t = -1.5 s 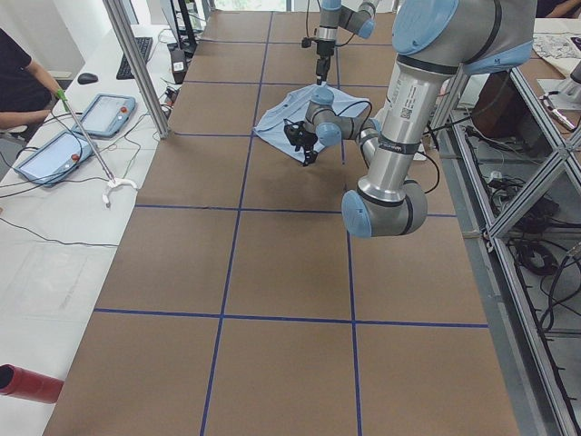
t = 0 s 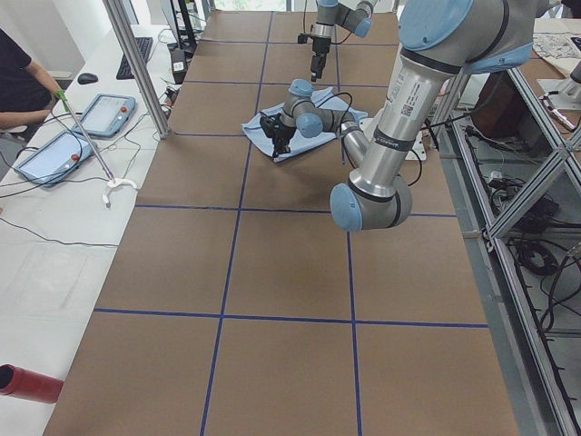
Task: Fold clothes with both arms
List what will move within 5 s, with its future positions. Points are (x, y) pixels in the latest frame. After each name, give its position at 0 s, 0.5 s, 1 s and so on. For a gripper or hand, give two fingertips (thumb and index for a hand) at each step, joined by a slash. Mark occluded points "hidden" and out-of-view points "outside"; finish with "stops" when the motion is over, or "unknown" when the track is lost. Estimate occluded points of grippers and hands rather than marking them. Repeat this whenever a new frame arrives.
light blue cloth: (298, 124) (286, 128) (274, 132) (271, 133) stops
robot's left gripper: (276, 157)/(276, 157) (242, 151)/(242, 151) (216, 146)/(216, 145) (210, 142)/(210, 142) (205, 146)/(206, 135) (210, 146)/(214, 129) (222, 140)/(228, 123) (224, 140)/(230, 123) stops
robot's right gripper: (314, 83)/(319, 80) (311, 85)/(316, 81) (309, 86)/(315, 82) (307, 87)/(313, 84) (305, 89)/(311, 85) (301, 99)/(305, 89) (304, 114)/(305, 102) (314, 120)/(314, 107) stops

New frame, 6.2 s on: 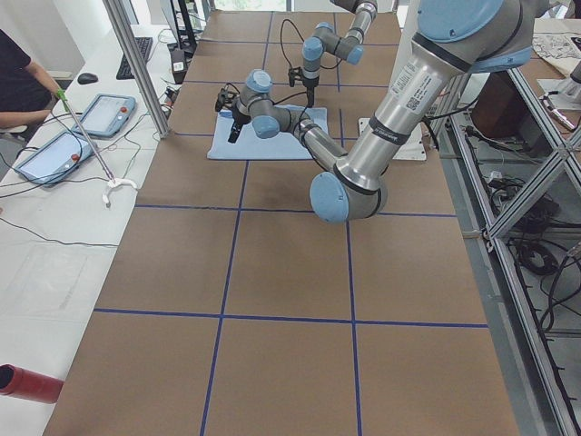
person's hand: (62, 91)/(60, 97) (62, 91)/(60, 97) (62, 91)/(60, 97) (62, 91)/(60, 97) (62, 91)/(60, 97) (62, 91)/(60, 97) (62, 91)/(60, 97) (62, 91)/(60, 97) (52, 83)/(50, 88) (31, 64)/(29, 69) (10, 46)/(8, 49)
robot's left gripper: (230, 142)/(236, 124) (230, 143)/(236, 125) (230, 142)/(237, 125) (230, 141)/(236, 123) (230, 140)/(236, 123) (230, 140)/(236, 122) (230, 140)/(237, 122) (230, 139)/(237, 122) (230, 140)/(236, 122) (234, 140)/(240, 121) (266, 145)/(265, 125)
robot's right gripper: (311, 105)/(310, 91) (303, 98)/(302, 85) (284, 106)/(284, 92) (270, 116)/(270, 103) (268, 117)/(268, 103) (269, 117)/(268, 103) (268, 116)/(268, 102) (266, 112)/(266, 99) (264, 110)/(264, 96) (262, 108)/(262, 95) (272, 92)/(273, 81)

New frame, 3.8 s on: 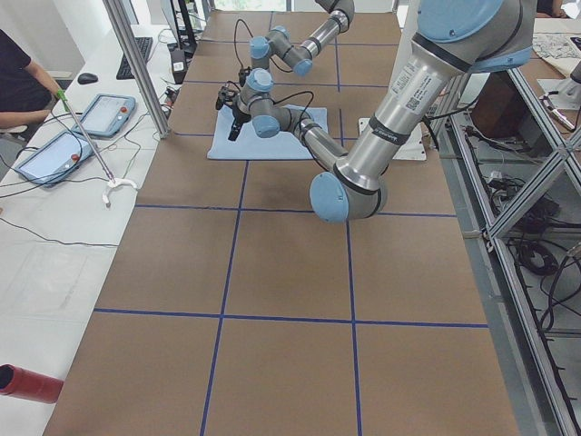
person's hand: (62, 91)/(60, 97) (41, 72)/(38, 77) (20, 54)/(17, 58) (3, 39)/(0, 42) outside outside outside outside outside outside outside
robot's left gripper: (230, 139)/(236, 122) (230, 139)/(236, 121) (249, 142)/(250, 123) (288, 148)/(282, 130) (319, 153)/(309, 139) (334, 161)/(322, 148) (335, 162)/(323, 150) (335, 161)/(325, 150) (334, 160)/(324, 150) (333, 159)/(324, 150) (328, 156)/(327, 156)
robot's right gripper: (265, 111)/(265, 97) (263, 109)/(263, 96) (265, 100)/(265, 88) (280, 85)/(281, 76) (294, 82)/(296, 73) (300, 85)/(302, 76) stops

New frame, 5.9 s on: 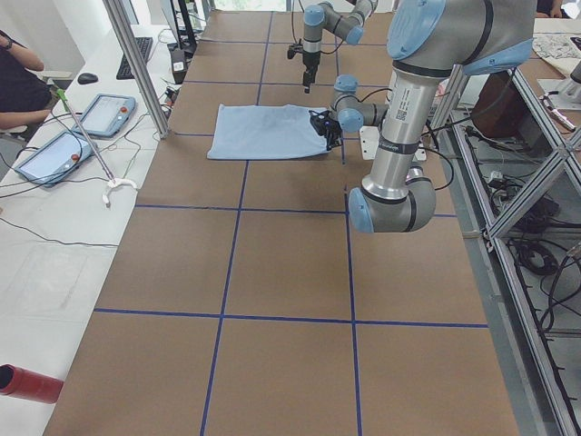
robot's right gripper: (309, 96)/(315, 87) (318, 106)/(327, 97) (319, 111)/(328, 102) (317, 112)/(325, 102) (315, 112)/(322, 102) (313, 115)/(320, 104) (312, 117)/(319, 107) stops

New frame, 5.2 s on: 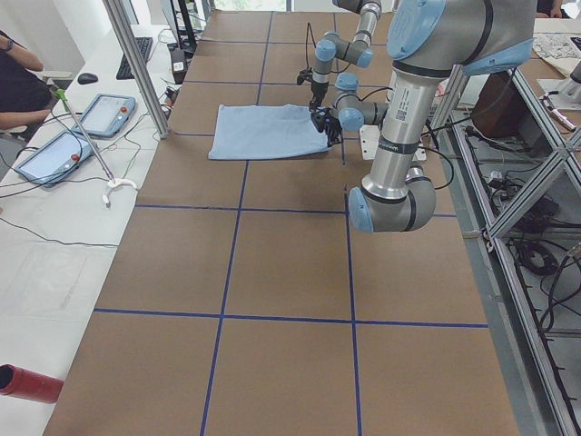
light blue cloth: (270, 133) (270, 131) (275, 131) (283, 131) (290, 132) (292, 133) (288, 136) (283, 136) (278, 136) (271, 135) (264, 134)
person's hand: outside outside outside outside outside outside outside outside (11, 52)/(3, 58) (34, 69)/(29, 76) (60, 89)/(58, 96)
robot's left gripper: (329, 147)/(329, 146) (329, 146)/(329, 146) (329, 146)/(329, 146) (331, 142)/(331, 141) (351, 136)/(351, 136) (359, 134)/(359, 134) (318, 133)/(318, 132) (295, 135)/(295, 135) (288, 135)/(288, 135) (260, 143)/(259, 143) (236, 151)/(233, 141)
robot's right gripper: (314, 117)/(318, 110) (314, 115)/(316, 112) (312, 113)/(312, 112) (315, 111)/(315, 111) (332, 108)/(333, 107) (339, 105)/(339, 105) (313, 106)/(314, 106) (291, 106)/(291, 106) (279, 109)/(279, 108) (259, 109)/(260, 109) (236, 104)/(247, 99)

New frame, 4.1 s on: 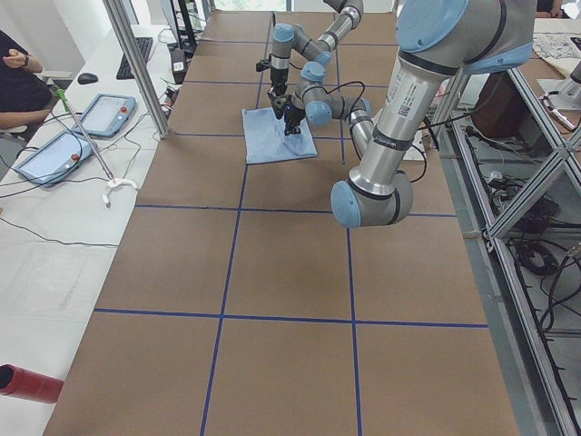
light blue cloth: (278, 136) (270, 135) (263, 134) stops
person's hand: (11, 52)/(3, 58) (37, 72)/(32, 78) (62, 91)/(60, 97) stops
robot's left gripper: (287, 135)/(286, 135) (255, 144)/(255, 144) (236, 152)/(233, 140) (234, 152)/(233, 133) (219, 160)/(223, 141) (185, 193)/(197, 173) (158, 260)/(178, 236) (182, 293)/(203, 268) (194, 300)/(214, 273) (216, 305)/(232, 276) (227, 315)/(243, 285)
robot's right gripper: (277, 109)/(277, 109) (256, 109)/(258, 108) (235, 103)/(247, 98) (234, 102)/(247, 96) (236, 98)/(246, 90) (229, 59)/(233, 50) (248, 23)/(248, 15) (270, 9)/(269, 3) (280, 7)/(281, 0) stops

